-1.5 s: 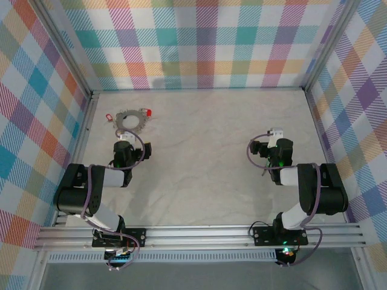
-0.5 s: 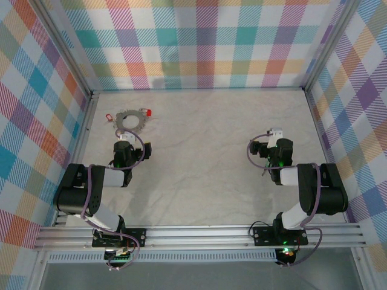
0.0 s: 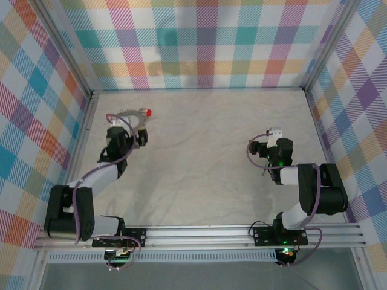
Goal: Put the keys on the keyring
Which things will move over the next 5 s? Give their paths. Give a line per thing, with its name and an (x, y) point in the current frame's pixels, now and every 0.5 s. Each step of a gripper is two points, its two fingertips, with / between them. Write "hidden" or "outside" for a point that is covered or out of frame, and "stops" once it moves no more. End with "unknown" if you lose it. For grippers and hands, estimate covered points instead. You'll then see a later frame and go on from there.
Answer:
large metal keyring with tagged keys: (130, 122) (135, 125) (140, 127) (150, 135) (167, 149) (184, 164) (184, 164) (184, 164) (185, 164) stops
robot's left gripper: (120, 132)/(141, 130) (126, 111)/(143, 103) (139, 125)/(155, 117) (167, 141)/(185, 137) (191, 168)/(210, 165) (151, 142)/(171, 135) (135, 162)/(153, 150) (132, 168)/(149, 155) (132, 168)/(149, 155) (132, 168)/(149, 155) (132, 164)/(149, 152)
robot's right gripper: (253, 140)/(273, 139) (253, 140)/(273, 139) (253, 140)/(273, 139) (263, 126)/(284, 129) (267, 142)/(282, 154) (219, 168)/(228, 170) (193, 169)/(197, 170) (190, 173)/(194, 175) (190, 176)/(194, 177) (192, 176)/(193, 177) (192, 172)/(193, 172)

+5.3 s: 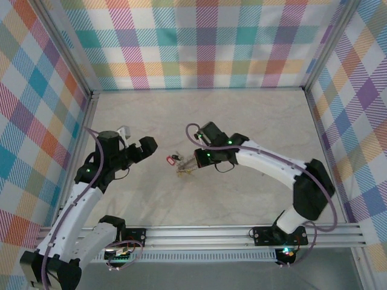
large metal keyring with tagged keys: (189, 164) (206, 178) (215, 181) (213, 178) (211, 184) (210, 182) (211, 181) (212, 185) (213, 185) (215, 185) (213, 189)
robot's left gripper: (139, 152)/(155, 143) (178, 140)/(189, 152) (207, 163)/(208, 172) (212, 170)/(211, 175) (205, 166)/(205, 174) (206, 167)/(207, 175) (210, 168)/(210, 175) (211, 172)/(211, 172) (212, 171)/(212, 171) (213, 174)/(213, 174) (212, 178)/(212, 178)
robot's right gripper: (198, 160)/(199, 160) (208, 155)/(208, 155) (214, 166)/(214, 166) (213, 168)/(213, 167) (211, 168)/(211, 168) (208, 169)/(208, 169) (209, 169)/(209, 169) (210, 169)/(210, 169) (216, 171)/(217, 165) (217, 177)/(218, 171) (220, 183)/(220, 172)

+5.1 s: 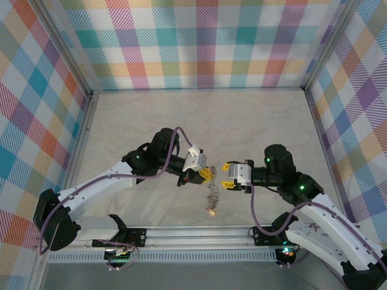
robot's right gripper: (221, 181)/(221, 170) (218, 180)/(217, 172) (216, 179)/(215, 174) (217, 178)/(217, 178) (217, 180)/(217, 177) (215, 178)/(215, 178) (218, 172)/(220, 166) (220, 175)/(221, 167) (217, 179)/(217, 170) (216, 177)/(216, 171) (216, 176)/(216, 172)

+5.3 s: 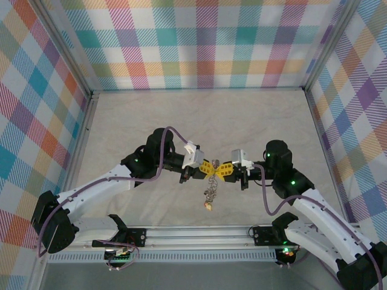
robot's right gripper: (215, 173)/(215, 173) (216, 171)/(216, 171) (217, 171)/(217, 171) (217, 173)/(217, 172) (220, 180)/(220, 172) (218, 176)/(219, 171) (218, 174)/(218, 170) stops

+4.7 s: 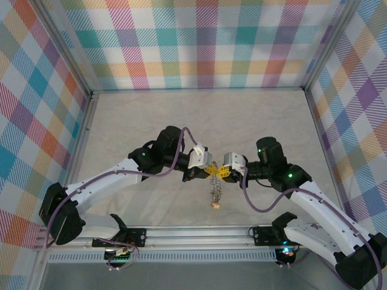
large metal keyring with tagged keys: (215, 184) (211, 183) (211, 182) (212, 180) (212, 181) (211, 181) (212, 182) (211, 180) (208, 177) (205, 174) (204, 172)
robot's left gripper: (215, 173)/(215, 173) (213, 171)/(213, 171) (214, 169)/(214, 169) (214, 168)/(214, 168) (208, 167)/(209, 170) (208, 167)/(209, 174) (211, 169)/(211, 172) (212, 171)/(212, 171) (206, 168)/(206, 169) (204, 164)/(204, 164) (202, 161)/(202, 161)
robot's right gripper: (217, 174)/(217, 173) (215, 173)/(215, 168) (214, 171)/(214, 167) (214, 169)/(214, 169) (215, 170)/(215, 170) (214, 171)/(214, 171) (214, 172)/(214, 171) (213, 174)/(214, 166) (225, 159)/(238, 146) (263, 153)/(276, 162) (265, 158)/(272, 164)

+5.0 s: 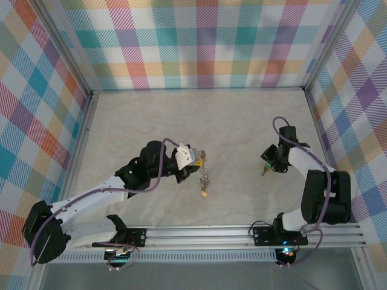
large metal keyring with tagged keys: (204, 172) (201, 170) (193, 167) (193, 168) (192, 168) (190, 167) stops
key with green tag: (267, 167) (265, 167) (264, 167) (264, 167) (256, 168) (246, 170) (235, 171) stops
robot's left gripper: (202, 161)/(202, 161) (199, 159)/(199, 159) (191, 157)/(191, 157) (191, 158)/(191, 158) (190, 158)/(190, 158) (189, 157)/(189, 157) (187, 156)/(187, 156) (186, 156)/(186, 156) stops
robot's right gripper: (265, 158)/(271, 164) (249, 160)/(255, 165) (239, 151)/(250, 159) (251, 158)/(263, 168) (241, 159)/(253, 167) (223, 168)/(236, 173) (235, 164)/(242, 169) (227, 169)/(232, 177) (227, 170)/(231, 177) (233, 171)/(235, 174) (231, 171)/(233, 174)

